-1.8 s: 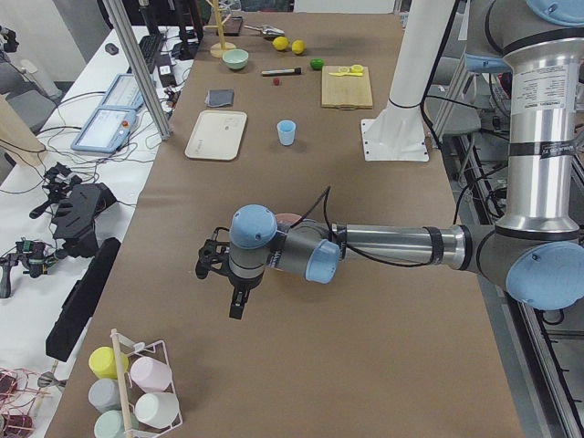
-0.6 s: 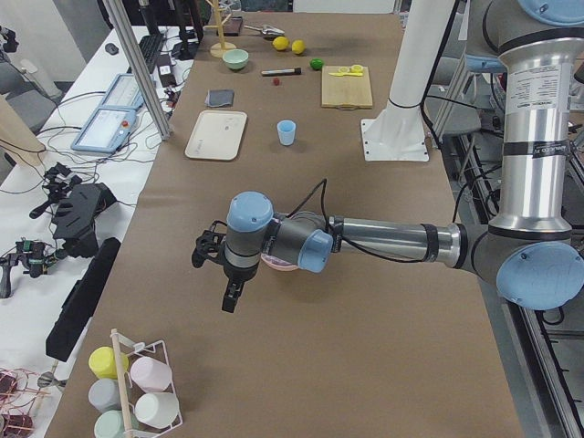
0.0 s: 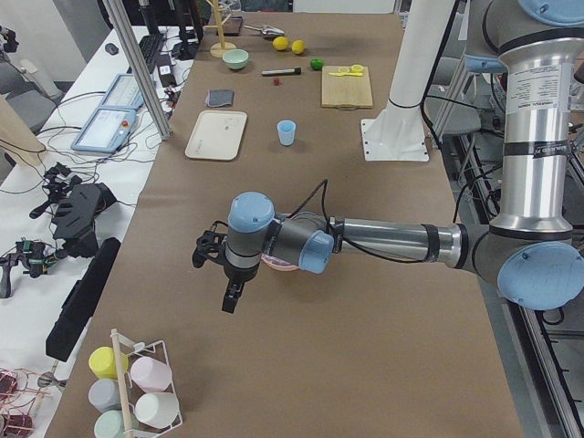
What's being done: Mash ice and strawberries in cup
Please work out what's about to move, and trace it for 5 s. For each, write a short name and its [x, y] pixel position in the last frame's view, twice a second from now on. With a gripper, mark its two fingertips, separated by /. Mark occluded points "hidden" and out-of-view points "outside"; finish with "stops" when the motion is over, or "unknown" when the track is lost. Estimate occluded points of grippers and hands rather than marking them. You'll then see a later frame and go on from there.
robot's left gripper: [230, 309]/[242, 279] [226, 299]/[237, 270] [233, 258]/[238, 231] [257, 237]/[257, 212] [281, 237]/[273, 215] [295, 232]/[282, 212] [292, 233]/[279, 216] [291, 237]/[280, 223] [293, 240]/[282, 226] [297, 241]/[286, 227] [297, 243]/[287, 230]

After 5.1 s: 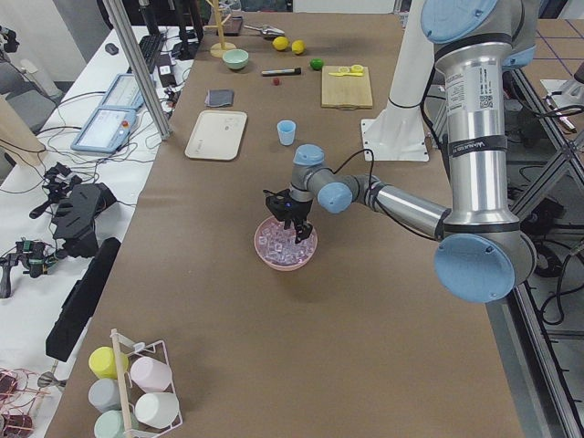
clear ice cube: [301, 240] [301, 240] [301, 240] [299, 236] [295, 228] [292, 201] [289, 160] [286, 124] [287, 123] [288, 123] hidden
robot's left gripper: [297, 243]/[287, 230] [298, 245]/[288, 232] [296, 244]/[291, 237] [295, 244]/[291, 238] [291, 235]/[287, 228] [272, 201]/[269, 194] [264, 143]/[262, 136] [282, 127]/[281, 120] [284, 123]/[284, 116] stops

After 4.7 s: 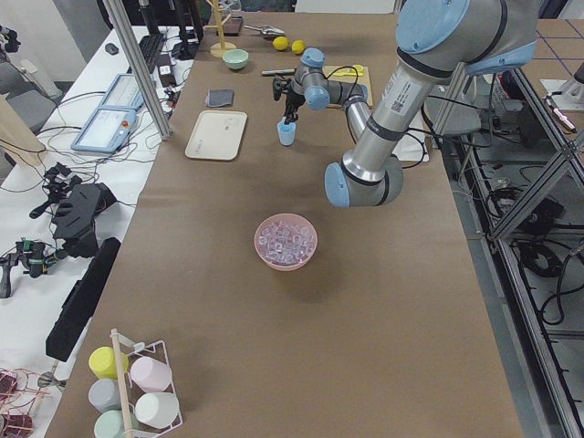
robot's left gripper: [286, 124]/[286, 119] [287, 127]/[285, 113] [281, 124]/[281, 108] [268, 152]/[271, 136] [273, 185]/[277, 169] [267, 219]/[273, 202] [266, 244]/[273, 225] [269, 252]/[276, 234] [273, 253]/[279, 235] [276, 257]/[281, 238] [276, 258]/[281, 241]

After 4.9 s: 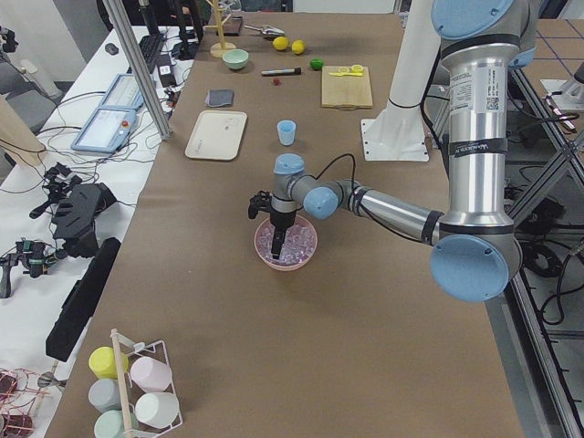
clear ice cube: [276, 254] [276, 254] [276, 254] [276, 251] [276, 247] [273, 212] [270, 173] [266, 140] hidden hidden hidden
robot's left gripper: [276, 258]/[281, 241] [277, 259]/[282, 243] [277, 258]/[281, 246] [278, 254]/[281, 246] [278, 249]/[280, 244] [270, 236]/[272, 231] [254, 184]/[255, 179] [272, 140]/[272, 135] [282, 126]/[283, 121] [287, 126]/[287, 121] [288, 128]/[289, 119]

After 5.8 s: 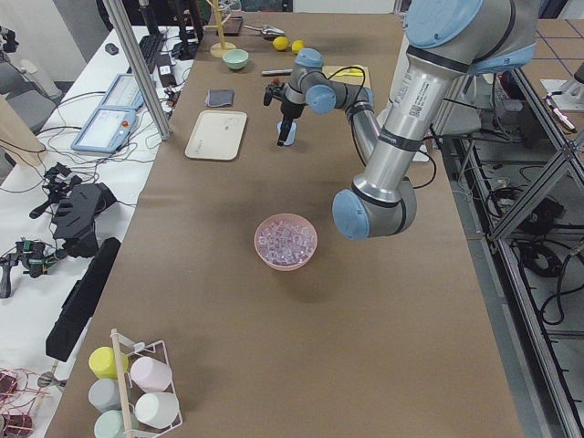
robot's left gripper: [280, 147]/[283, 132] [282, 194]/[284, 178] [280, 235]/[283, 217] [278, 252]/[281, 233] [279, 255]/[281, 236] [281, 257]/[283, 239] [285, 257]/[287, 239] [286, 258]/[288, 242] [288, 260]/[290, 244] [288, 257]/[289, 248] [290, 251]/[291, 241]

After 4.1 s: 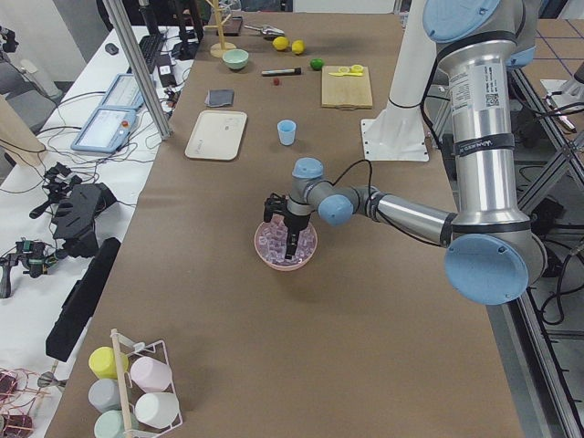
clear ice cube: [285, 253] [284, 246] [283, 240] [282, 234] [273, 196] [264, 159] [272, 141] [280, 124] [285, 118] [287, 120] hidden
robot's left gripper: [288, 259]/[290, 245] [288, 257]/[290, 247] [291, 249]/[292, 239] [286, 239]/[287, 230] [275, 216]/[276, 205] [267, 164]/[268, 154] [280, 130]/[280, 121] [285, 122]/[285, 113] [289, 124]/[288, 116] stops

